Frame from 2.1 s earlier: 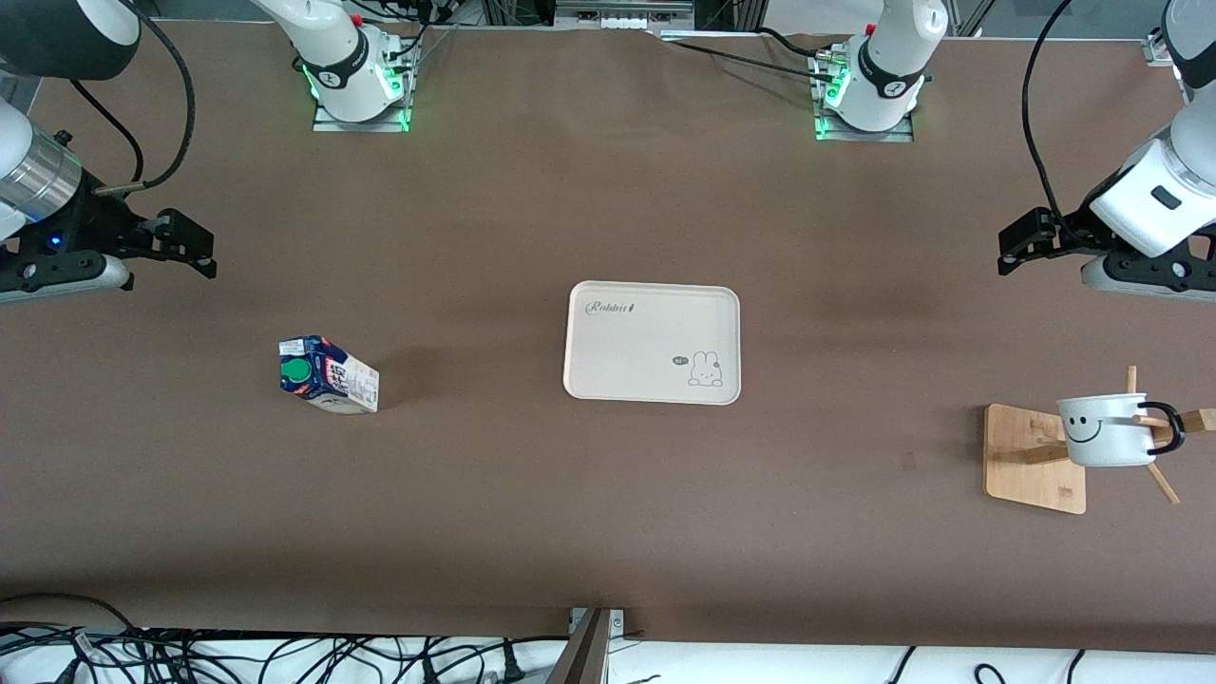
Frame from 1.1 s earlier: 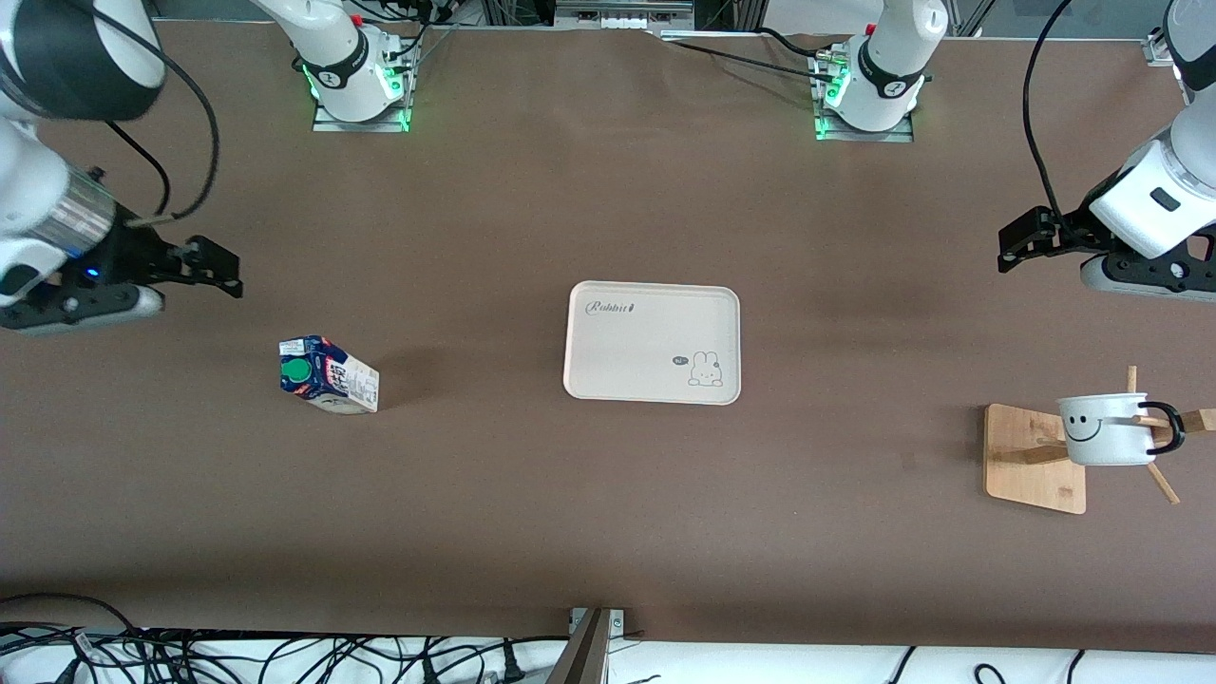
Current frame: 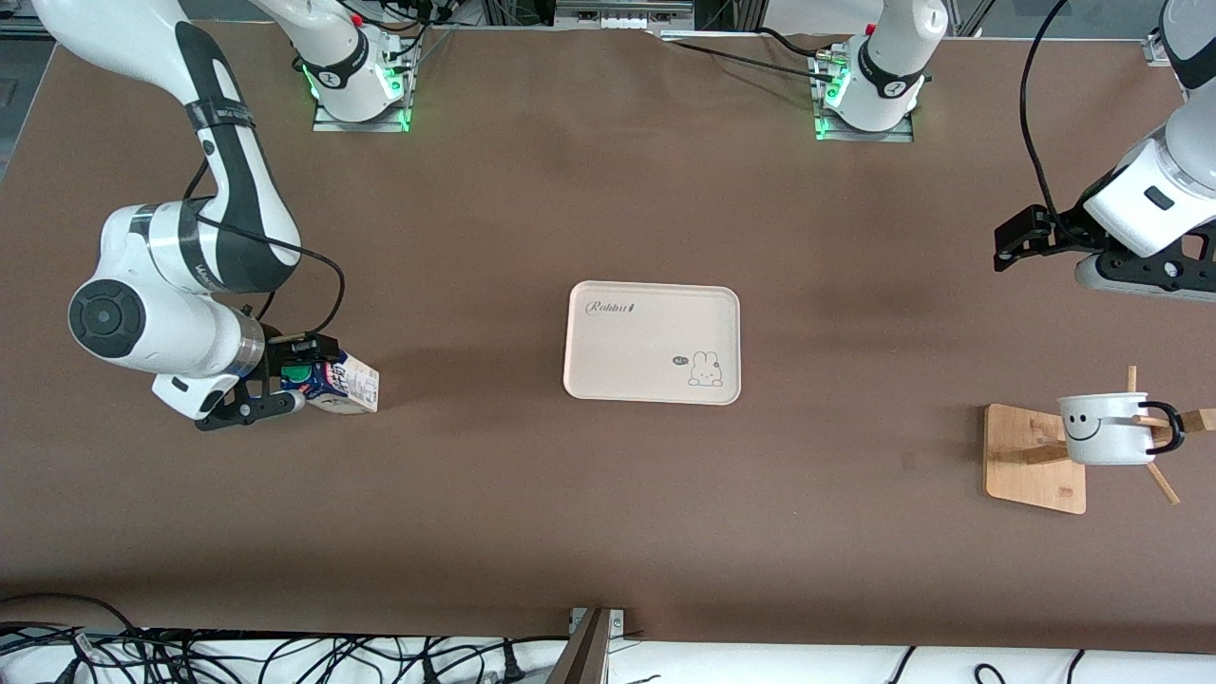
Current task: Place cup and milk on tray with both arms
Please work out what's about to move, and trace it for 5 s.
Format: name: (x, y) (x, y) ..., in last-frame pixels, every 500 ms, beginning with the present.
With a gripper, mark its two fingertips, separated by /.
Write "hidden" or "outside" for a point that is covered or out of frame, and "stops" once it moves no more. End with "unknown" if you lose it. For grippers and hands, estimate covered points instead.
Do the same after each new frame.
blue and white milk carton: (329, 374) (337, 380) (440, 366) (589, 339) (606, 344) stops
robot's left gripper: (999, 265)/(1075, 274) (998, 265)/(1075, 274) (998, 265)/(1074, 274) (998, 265)/(1074, 274) (992, 273)/(1066, 281) (980, 288)/(1051, 291) (992, 332)/(1058, 317) (998, 361)/(1057, 342) (1026, 363)/(1081, 341) (1044, 390)/(1098, 368) (1061, 423)/(1104, 404)
robot's right gripper: (278, 368)/(331, 357) (301, 368)/(320, 364) (415, 348)/(435, 345) (580, 306)/(601, 304) (595, 319)/(617, 317) (575, 322)/(632, 320) (462, 336)/(525, 340) (238, 313)/(306, 311) (178, 254)/(249, 251) (163, 252)/(235, 249) (162, 252)/(235, 249)

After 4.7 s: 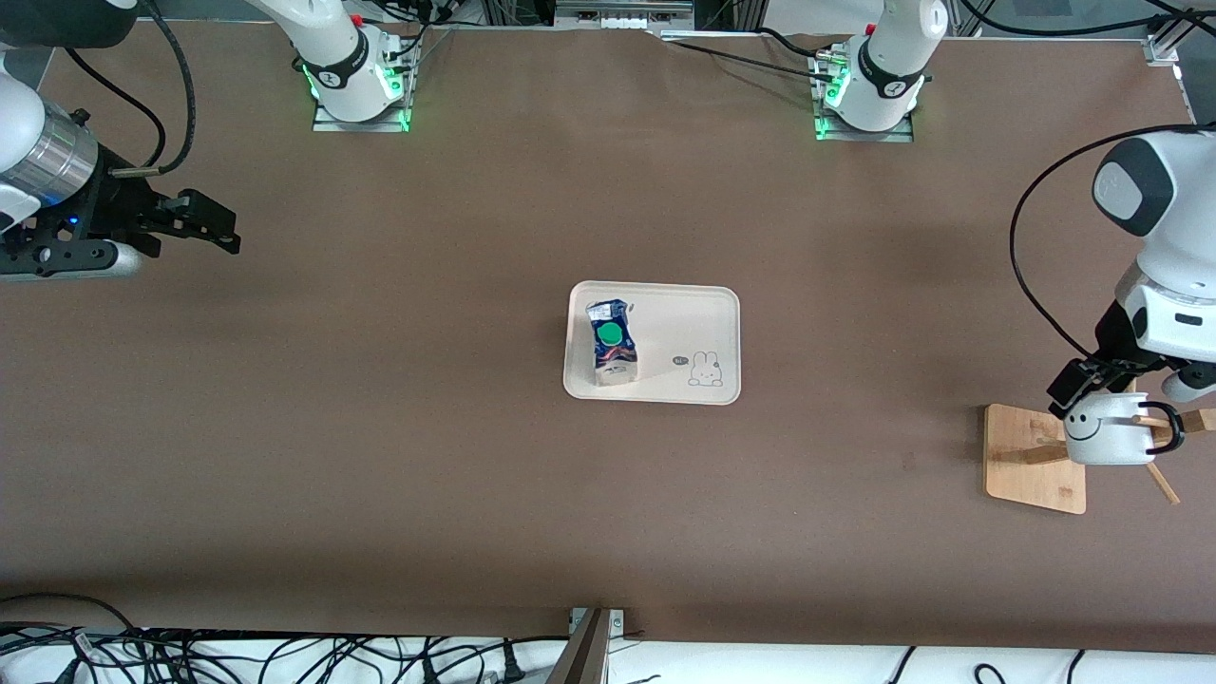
white smiley mug: (1113, 429) (1115, 431) (1109, 427) (1087, 413) (1055, 397) (1007, 366) (945, 318) (828, 315) hidden hidden hidden
robot's left gripper: (1058, 414)/(1109, 392) (1068, 422)/(1092, 411) (1064, 416)/(1070, 413) (1050, 400)/(1055, 398) (1009, 381)/(1015, 380) (969, 356)/(975, 355) (911, 280)/(918, 280) (803, 289)/(809, 289) (708, 265)/(713, 265) (690, 298)/(696, 299) (684, 311)/(689, 311)
robot's right gripper: (162, 250)/(234, 247) (161, 271)/(234, 269) (163, 278)/(236, 277) (163, 278)/(236, 277) (136, 288)/(214, 289) (135, 290)/(213, 291) (142, 281)/(221, 280) (138, 271)/(217, 270) (130, 272)/(209, 272) stops

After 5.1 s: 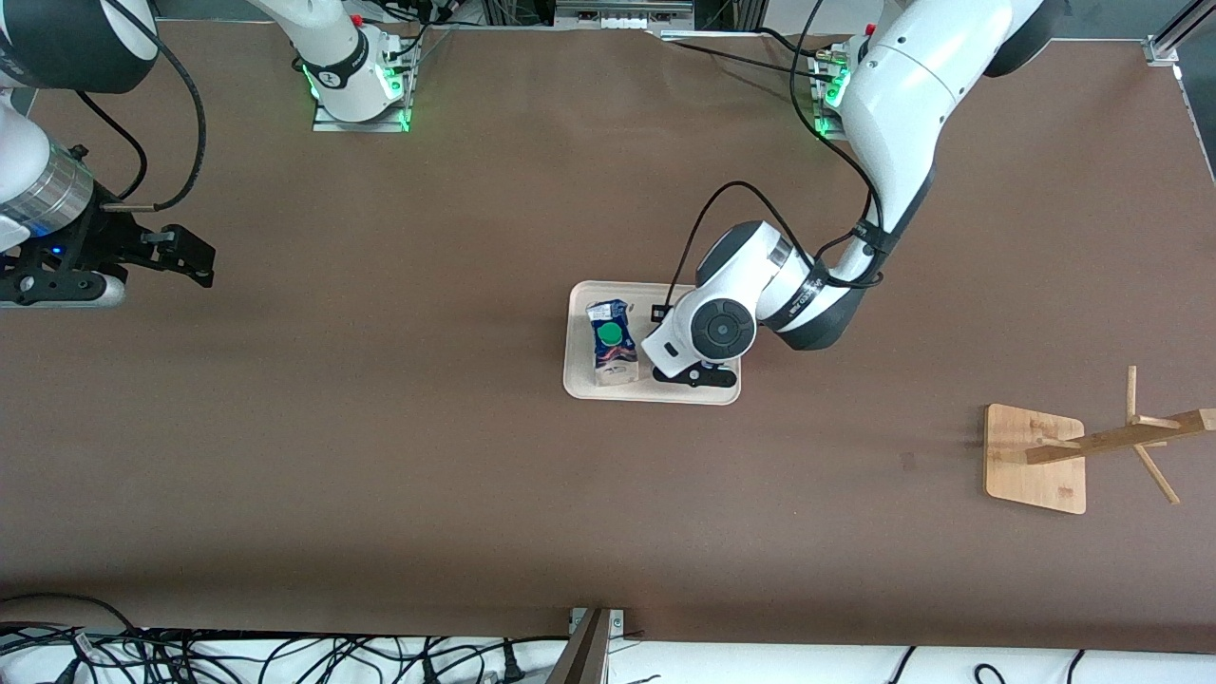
robot's left gripper: (684, 311)/(689, 312) (684, 316)/(701, 317) (684, 322)/(736, 324) (750, 326)/(812, 323) (829, 344)/(894, 346) (926, 306)/(1006, 318) (994, 287)/(1074, 296) (999, 250)/(1073, 257) stops

